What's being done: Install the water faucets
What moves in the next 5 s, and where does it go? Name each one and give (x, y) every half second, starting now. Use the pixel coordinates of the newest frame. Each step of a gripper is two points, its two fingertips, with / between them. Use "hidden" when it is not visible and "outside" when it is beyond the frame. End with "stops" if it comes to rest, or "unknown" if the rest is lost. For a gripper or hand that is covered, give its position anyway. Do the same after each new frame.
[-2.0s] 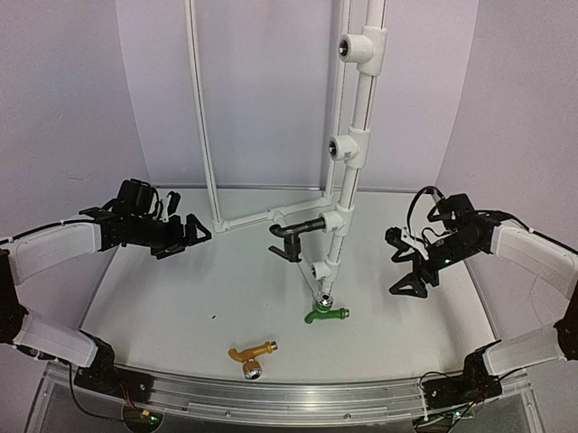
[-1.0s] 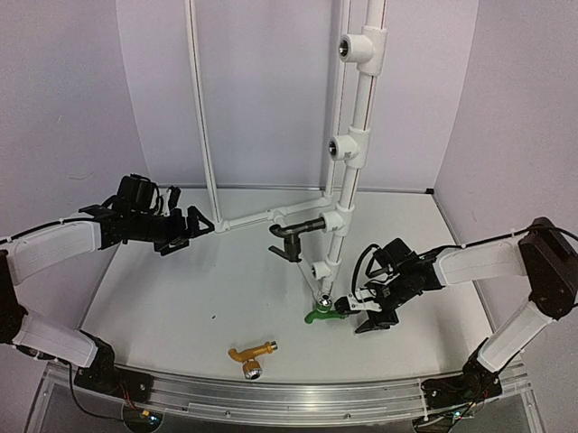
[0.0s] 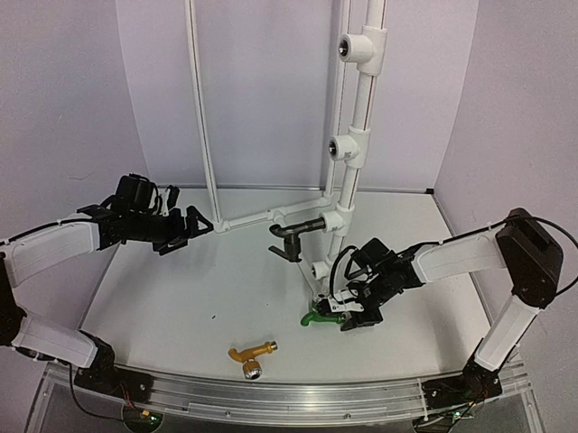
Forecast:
green faucet: (321, 313) (321, 313) (327, 314) (326, 299) (301, 235) (287, 237) (281, 244) (278, 244) (268, 228) (257, 168) (280, 151)
left gripper: (213, 228)/(211, 226) (212, 226)/(211, 223) (205, 212)/(204, 209) (197, 196)/(196, 193) (198, 196)/(197, 191) (253, 243)/(256, 222) (276, 258)/(277, 242) (284, 259)/(284, 251) (274, 242)/(274, 235) (268, 181)/(267, 175) (292, 162)/(290, 157)
right gripper: (340, 329)/(343, 309) (339, 325)/(341, 314) (347, 328)/(348, 316) (349, 316)/(349, 303) (326, 264)/(325, 245) (308, 266)/(307, 248) (304, 271)/(303, 253) (304, 272)/(302, 253) (318, 268)/(304, 227) (402, 185)/(402, 154) (357, 179)/(359, 157)

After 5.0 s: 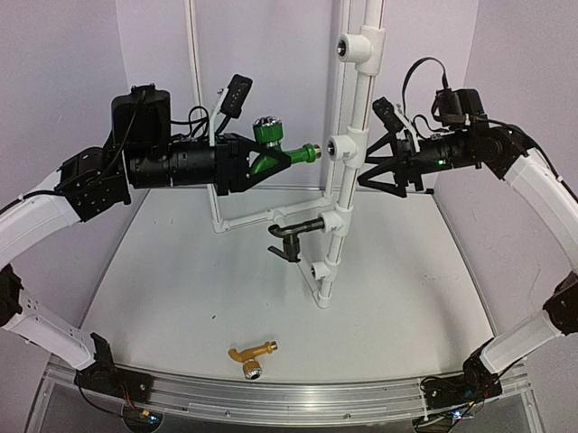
green faucet: (279, 152) (293, 150) (291, 145) (281, 137) (280, 141) (281, 145) (280, 151) (275, 143) (274, 142) (273, 151) (271, 147)
white pipe frame with dark faucet: (326, 153) (327, 153) (327, 153) (324, 153) (322, 153) (319, 153) (316, 152) stops
left gripper: (291, 162)/(289, 157) (306, 160)/(304, 154) (304, 155)/(302, 150) (293, 144)/(290, 139) (291, 147)/(289, 142) (292, 151)/(290, 146) (291, 157)/(289, 152) (287, 147)/(285, 143) (286, 144)/(284, 140) (284, 154)/(283, 149) (284, 149)/(282, 145)
right gripper: (358, 180)/(359, 158) (351, 164)/(355, 143) (352, 165)/(355, 143) (347, 165)/(351, 143) (343, 164)/(348, 144) (340, 166)/(344, 144) (338, 164)/(341, 143) (335, 164)/(340, 143) stops

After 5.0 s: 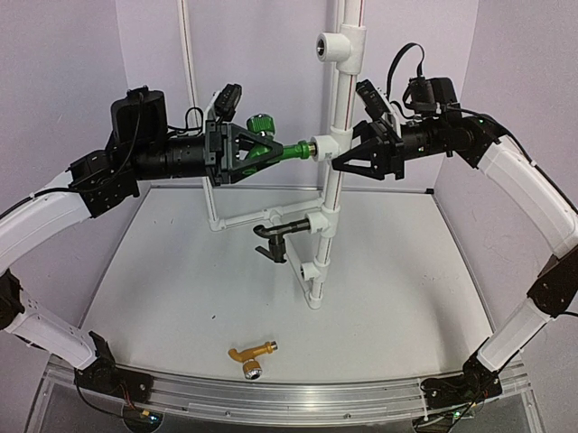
green faucet: (271, 147) (272, 144) (272, 145) (272, 147) (273, 147) (273, 147) (274, 145) (280, 151) (281, 160) (275, 161) (261, 156)
white pipe frame with dark faucet: (312, 152) (312, 152) (312, 152) (311, 152) (311, 152) (311, 152) (312, 152) (311, 154) (306, 156) (302, 156) (294, 154)
left gripper: (284, 150)/(282, 145) (284, 146)/(283, 142) (284, 146)/(282, 142) (284, 150)/(282, 145) (284, 148)/(283, 144) (286, 150)/(284, 145) (287, 154)/(286, 148) (289, 163)/(282, 147) (286, 175)/(279, 147) (298, 222)/(274, 146) (253, 211)/(227, 159)
right gripper: (331, 164)/(336, 143) (331, 164)/(336, 143) (330, 163)/(335, 143) (330, 163)/(334, 143) (330, 163)/(334, 143) (330, 163)/(334, 143) (330, 164)/(335, 143) (332, 166)/(336, 144) (329, 167)/(334, 146) (325, 168)/(329, 146) (313, 164)/(318, 143)

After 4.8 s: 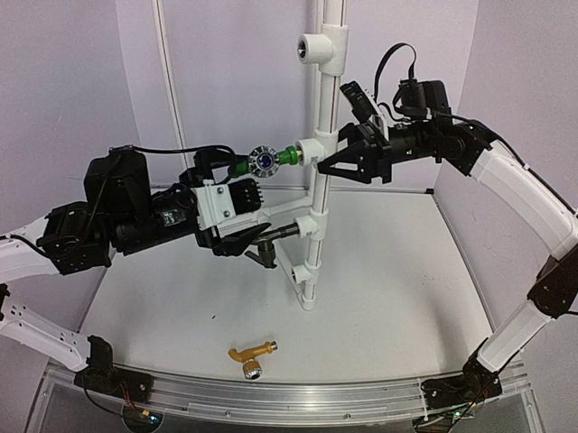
green faucet: (265, 161) (255, 150) (255, 149) (254, 149) (253, 150) (252, 156) stops
white pipe frame with dark faucet: (297, 156) (290, 150) (289, 150) (289, 150) stops
left gripper: (270, 225)/(247, 158) (227, 191)/(196, 160) (228, 158)/(208, 176) (234, 138)/(228, 184) (245, 131)/(249, 179) (256, 138)/(254, 173) (261, 146)/(251, 166) (264, 150)/(252, 154) (263, 153)/(241, 142) (255, 174)/(230, 161) (256, 187)/(238, 180)
right gripper: (317, 167)/(322, 146) (307, 158)/(312, 139) (304, 166)/(308, 145) (299, 173)/(298, 156) (296, 176)/(292, 164) stops

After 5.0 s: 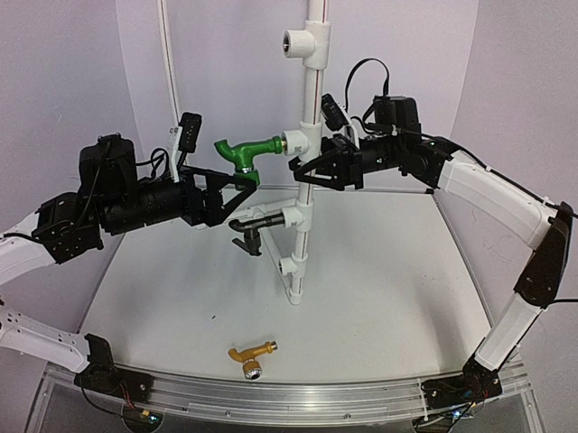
green faucet: (248, 157) (248, 156) (248, 153) (247, 152) (248, 151) (249, 149) (250, 146) (249, 142) stops
left gripper: (256, 186)/(240, 180) (254, 181)/(247, 178) (251, 180)/(246, 177) (248, 180)/(245, 176) (250, 183)/(247, 180) (250, 174)/(247, 170) (246, 162)/(243, 158) (240, 145)/(237, 142) (238, 135)/(234, 132) (239, 129)/(236, 126) (241, 121)/(237, 117)

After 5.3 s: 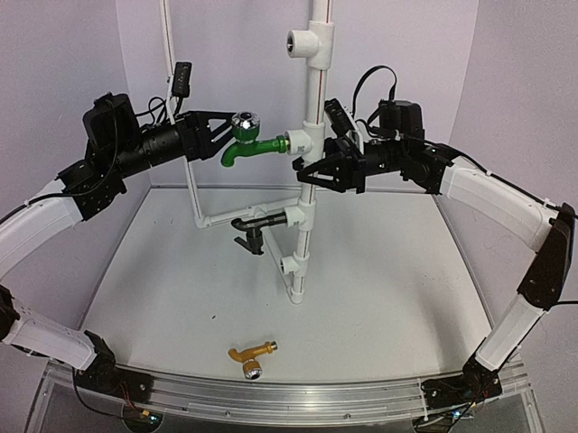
green faucet: (250, 141) (252, 144) (252, 150) (252, 150) (251, 152) (250, 155) (248, 154) (248, 150) (247, 145) (247, 142) (248, 140)
left gripper: (242, 119)/(238, 115) (246, 122)/(243, 118) (244, 117)/(242, 110) (261, 135)/(259, 127) (258, 141)/(255, 134) (251, 168)/(249, 161) (259, 177)/(256, 172) (253, 176)/(250, 172) (240, 160)/(238, 156) (236, 143)/(234, 139) (239, 125)/(237, 122)

